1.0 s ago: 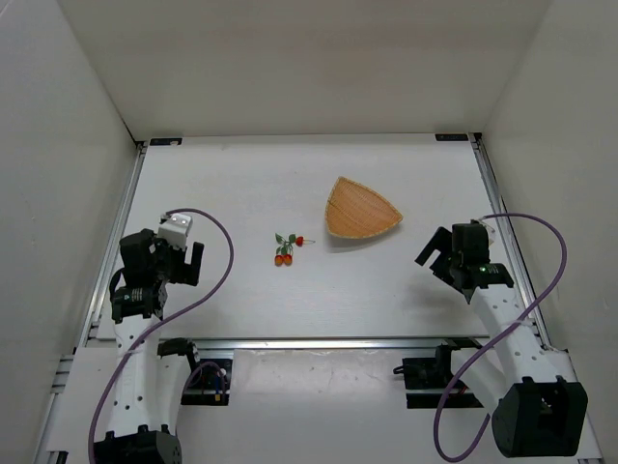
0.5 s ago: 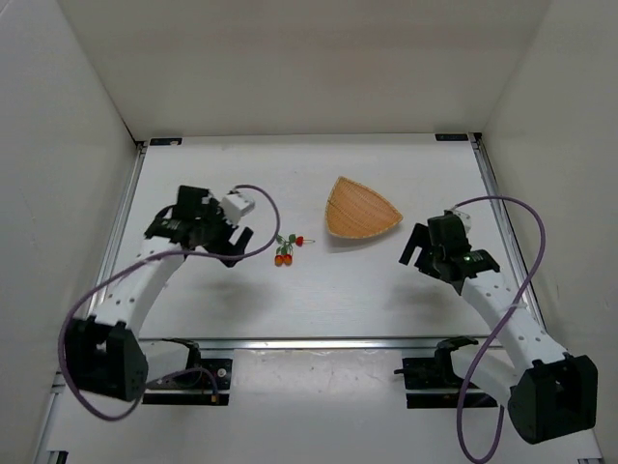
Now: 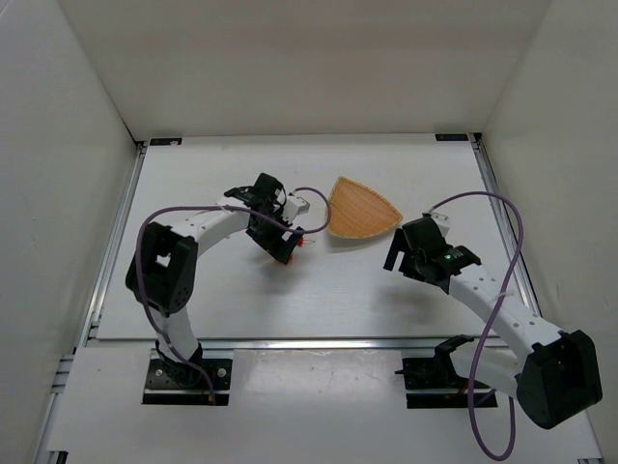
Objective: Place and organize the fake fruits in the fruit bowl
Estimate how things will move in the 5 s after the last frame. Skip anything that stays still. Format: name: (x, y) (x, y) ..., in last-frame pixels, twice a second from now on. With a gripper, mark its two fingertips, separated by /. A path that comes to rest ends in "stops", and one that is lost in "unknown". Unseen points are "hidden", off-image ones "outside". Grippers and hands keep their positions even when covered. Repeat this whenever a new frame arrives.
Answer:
cherry pair with green leaves: (284, 250) (284, 250) (287, 249) (282, 245) (340, 182) (357, 217) hidden hidden hidden hidden hidden
single red cherry with stem: (302, 241) (302, 241) (302, 241) (302, 241) (302, 241) (302, 241) hidden (302, 241) (302, 241) (302, 241) (313, 234)
robot's left gripper: (268, 245)/(288, 262) (274, 249)/(288, 261) (279, 255)/(287, 263) (275, 252)/(281, 257) (326, 182)/(332, 190) (339, 194)/(355, 218) (228, 165)/(255, 180) (184, 215)/(213, 220) (185, 221)/(214, 225) stops
robot's right gripper: (390, 263)/(422, 273) (394, 262)/(426, 273) (396, 262)/(428, 273) (398, 261)/(430, 272) (401, 260)/(433, 271) (398, 256)/(431, 264) (305, 245)/(332, 230) (287, 238)/(306, 227) (294, 243)/(310, 234) (297, 240)/(303, 237) (295, 234)/(301, 232)

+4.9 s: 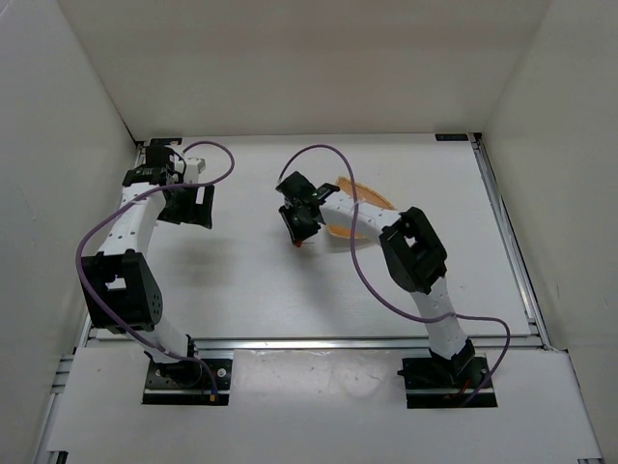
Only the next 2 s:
single red cherry with stem: (300, 243) (351, 206) (357, 203) stops
robot's left gripper: (181, 222)/(210, 226) (178, 225)/(207, 228) (161, 225)/(192, 225) (150, 236)/(181, 231) (160, 223)/(190, 216)
robot's right gripper: (294, 241)/(300, 238) (348, 191)/(358, 192) (366, 198)/(397, 204) (440, 240)/(465, 262) (443, 236)/(468, 258)

